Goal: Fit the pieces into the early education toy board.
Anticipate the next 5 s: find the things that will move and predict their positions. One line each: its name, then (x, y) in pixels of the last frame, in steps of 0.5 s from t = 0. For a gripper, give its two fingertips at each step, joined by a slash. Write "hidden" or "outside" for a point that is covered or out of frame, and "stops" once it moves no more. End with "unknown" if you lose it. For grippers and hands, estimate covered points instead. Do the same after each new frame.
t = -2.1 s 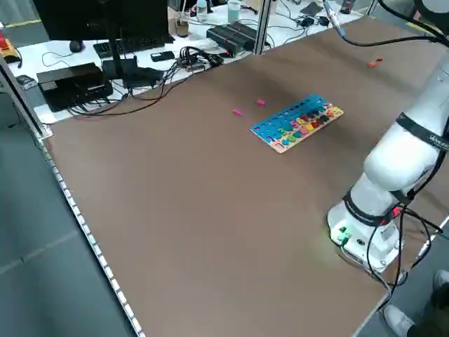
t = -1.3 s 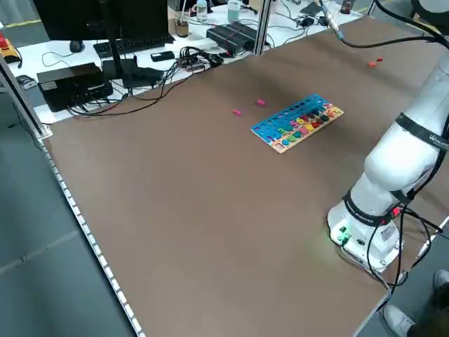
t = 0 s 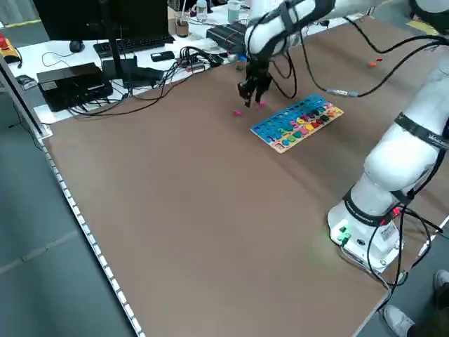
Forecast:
colorful toy board: (297, 122) (297, 122) (297, 122) (297, 122) (297, 122) (305, 118) (312, 115) (321, 109) (329, 103) (335, 99) (342, 95)
left gripper: (248, 106)/(257, 102) (250, 117)/(258, 113) (253, 128)/(258, 125) (256, 138)/(259, 135) (259, 141)/(262, 138) (268, 136)/(271, 133) (278, 132)/(280, 129) (287, 125)/(290, 122) (296, 117)/(299, 115) (303, 112)/(306, 110) (310, 108)/(312, 105)
right gripper: outside outside outside (367, 53)/(376, 54) (366, 59)/(374, 60) (367, 60)/(375, 61) (368, 62)/(376, 61) stops

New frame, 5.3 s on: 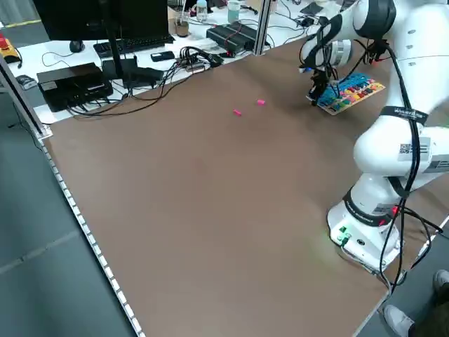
orange piece: (373, 65) (369, 69) (365, 73) (361, 77) (363, 79) (364, 81) stops
left gripper: (314, 105)/(316, 102) (296, 103)/(301, 99) (278, 101)/(285, 97) (260, 100)/(269, 94) (260, 102)/(267, 96) (259, 103)/(265, 99) (258, 105)/(264, 101) stops
right gripper: (369, 65)/(374, 64) (366, 68)/(370, 68) (363, 72)/(367, 72) (360, 76)/(363, 76) (361, 78)/(365, 78) (362, 80)/(366, 80) stops

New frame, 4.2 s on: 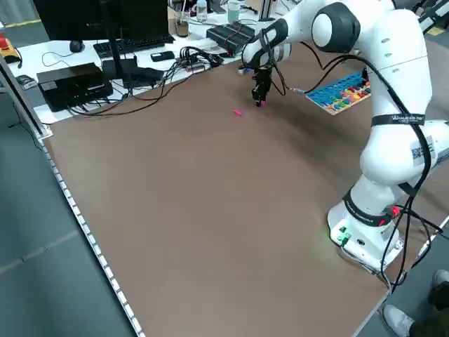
wide pink piece: (261, 103) (261, 103) (270, 101) (293, 99) (316, 96) (325, 101) (334, 107) stops
left gripper: (258, 106)/(264, 101) (259, 105)/(263, 101) (268, 103)/(272, 100) (292, 101)/(295, 97) (315, 98)/(319, 95) (324, 103)/(327, 100) (333, 108)/(336, 105) stops
right gripper: (363, 81)/(368, 81) (363, 81)/(368, 81) (364, 81)/(368, 81) (364, 80)/(368, 79) (364, 79)/(369, 77) (369, 69)/(375, 68) (373, 59)/(382, 59) stops

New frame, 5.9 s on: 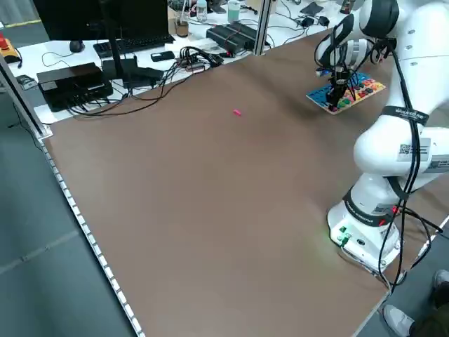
small red piece: (380, 60) (379, 60) (378, 60) (377, 60) (377, 60) (376, 60) (374, 62) (370, 68) (366, 73) stops
left gripper: (330, 110)/(334, 107) (330, 110)/(334, 107) (330, 110)/(334, 107) (330, 110)/(334, 107) (330, 110)/(334, 107) (330, 110)/(334, 107) (329, 107)/(334, 104) (326, 101)/(331, 97) (322, 94)/(329, 89) (306, 87)/(314, 81) (272, 77)/(281, 70)
right gripper: (373, 62)/(380, 60) (373, 62)/(380, 60) (373, 62)/(379, 60) (373, 62)/(378, 60) (373, 62)/(378, 60) (373, 62)/(377, 60) (371, 64)/(375, 62) (368, 68)/(372, 67) (365, 72)/(368, 72) stops

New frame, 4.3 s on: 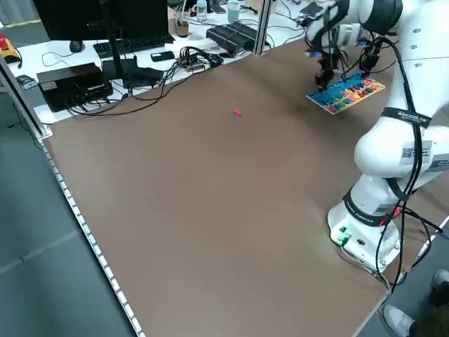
left gripper: (320, 91)/(328, 85) (286, 81)/(295, 74) (264, 84)/(273, 78) (251, 98)/(260, 90) (240, 109)/(248, 101) (238, 113)/(245, 106) (237, 115)/(244, 110) (237, 116)/(243, 112) (237, 116)/(241, 112) (238, 113)/(241, 109) (239, 109)/(242, 105)

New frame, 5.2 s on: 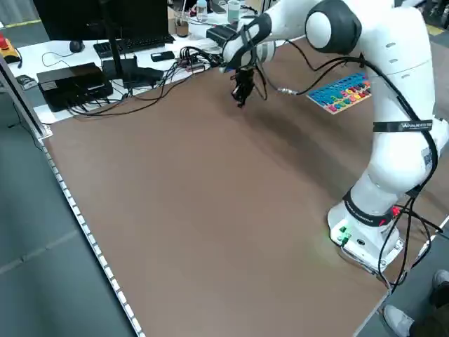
slim pink piece: (240, 105) (271, 100) (301, 95) (322, 93) (324, 96) (325, 99) (325, 101) stops
left gripper: (239, 107)/(243, 104) (270, 102)/(273, 99) (300, 97)/(304, 94) (320, 95)/(324, 92) (323, 98)/(326, 95) (323, 100)/(327, 97) (324, 103)/(328, 100) stops

